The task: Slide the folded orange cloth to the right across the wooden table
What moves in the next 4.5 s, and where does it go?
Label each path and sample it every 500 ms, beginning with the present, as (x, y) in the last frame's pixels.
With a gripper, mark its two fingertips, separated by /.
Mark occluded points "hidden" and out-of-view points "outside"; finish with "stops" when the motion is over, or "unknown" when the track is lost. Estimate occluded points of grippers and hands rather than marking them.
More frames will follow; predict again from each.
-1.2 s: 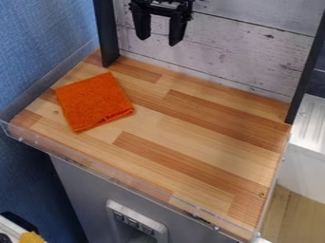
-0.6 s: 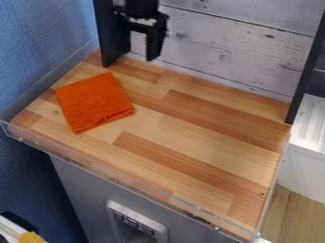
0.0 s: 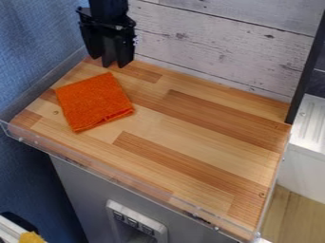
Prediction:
folded orange cloth: (94, 102) (94, 102) (94, 102) (94, 102) (94, 102) (103, 101) (117, 99) (134, 98) (149, 101) (153, 103)
black robot gripper: (96, 58)/(122, 67) (85, 60)/(104, 67) (82, 71)/(90, 74) (84, 91)/(89, 93) (88, 109)/(92, 111) (98, 112)/(103, 114) (116, 109)/(120, 110) (135, 107)/(139, 108) (148, 110)/(157, 112) (161, 103)/(186, 110)

